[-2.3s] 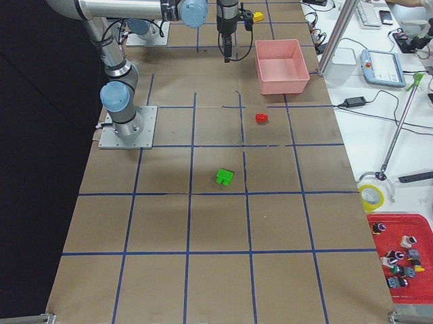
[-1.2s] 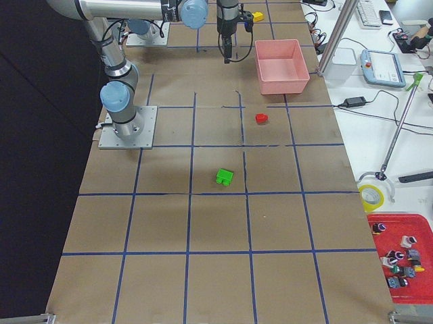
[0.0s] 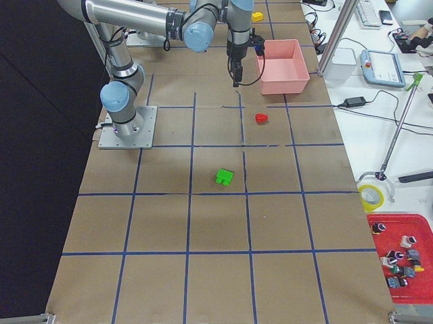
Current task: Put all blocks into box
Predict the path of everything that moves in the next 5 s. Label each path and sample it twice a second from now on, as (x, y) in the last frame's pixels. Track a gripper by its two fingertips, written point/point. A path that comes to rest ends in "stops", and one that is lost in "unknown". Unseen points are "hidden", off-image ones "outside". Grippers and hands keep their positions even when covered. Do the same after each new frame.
robot's left gripper: outside outside outside outside (231, 5)/(224, 10) (230, 11)/(224, 16) (230, 12)/(224, 17) (230, 11)/(225, 15) outside outside outside
robot's right gripper: (233, 73)/(236, 87) (235, 95)/(238, 111) (236, 124)/(236, 141) (233, 153)/(230, 170) (229, 162)/(225, 179) (229, 168)/(224, 184) (225, 170)/(220, 187) (224, 170)/(219, 187) (226, 170)/(221, 186) (226, 171)/(224, 184) (224, 169)/(222, 181)

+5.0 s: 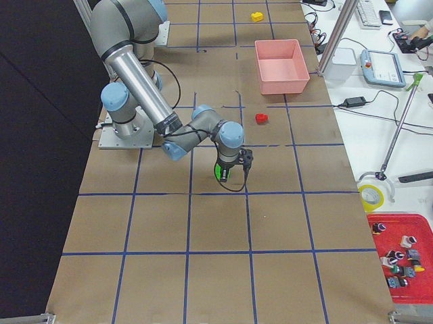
green block: (222, 171) (242, 146) (261, 120) (275, 86) (286, 58) (286, 63) (285, 68) stops
blue block: hidden hidden (280, 45) hidden hidden hidden (281, 58) stops
robot's left gripper: outside (281, 17)/(284, 21) (282, 43)/(286, 48) (280, 29)/(285, 37) outside outside outside outside (256, 3)/(265, 9) (253, 14)/(261, 20) (252, 15)/(260, 21)
robot's right gripper: (224, 168)/(222, 180) (233, 157)/(232, 169) (263, 116)/(268, 127) (279, 73)/(285, 83) (286, 48)/(291, 59) (284, 40)/(289, 53) (285, 41)/(291, 56) (287, 61)/(294, 75) (273, 81)/(278, 95) (261, 99)/(263, 113) (259, 108)/(261, 122)

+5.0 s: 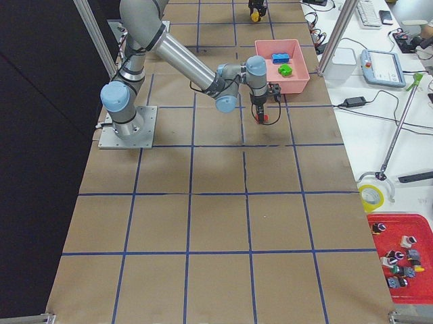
red block: (261, 118) (261, 118) (262, 118) (272, 104) (283, 89) (287, 75) (285, 62) (279, 60) (265, 76) stops
yellow block: (256, 16) (257, 9) (258, 2) hidden hidden hidden hidden (271, 9) hidden (274, 53) (272, 65)
robot's left gripper: (252, 16)/(260, 21) (253, 15)/(259, 19) (257, 4)/(261, 8) outside outside outside (268, 0)/(269, 5) (271, 17)/(274, 22) (272, 34)/(275, 40) (274, 49)/(279, 55) (275, 36)/(281, 44)
robot's right gripper: (259, 109)/(261, 122) (258, 112)/(259, 125) (258, 114)/(259, 125) (261, 116)/(262, 121) (275, 100)/(277, 105) (285, 67)/(287, 73) (283, 53)/(284, 59) (280, 50)/(281, 59) (284, 48)/(285, 64) (280, 62)/(284, 78) (258, 57)/(265, 70)

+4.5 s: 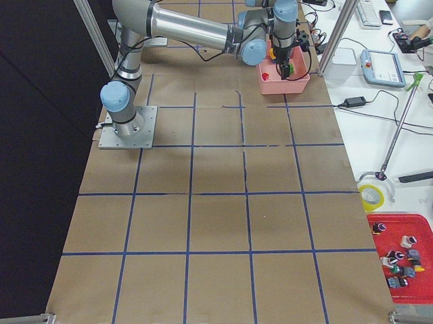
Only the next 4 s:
yellow block: (274, 53) (272, 66) stops
robot's left gripper: (274, 49)/(279, 55) (275, 35)/(280, 43) (262, 7)/(266, 15) outside outside stops
robot's right gripper: (279, 63)/(284, 78) (257, 56)/(263, 69) (239, 39)/(244, 51) (233, 43)/(238, 55) (232, 45)/(236, 57) (228, 44)/(232, 56) stops

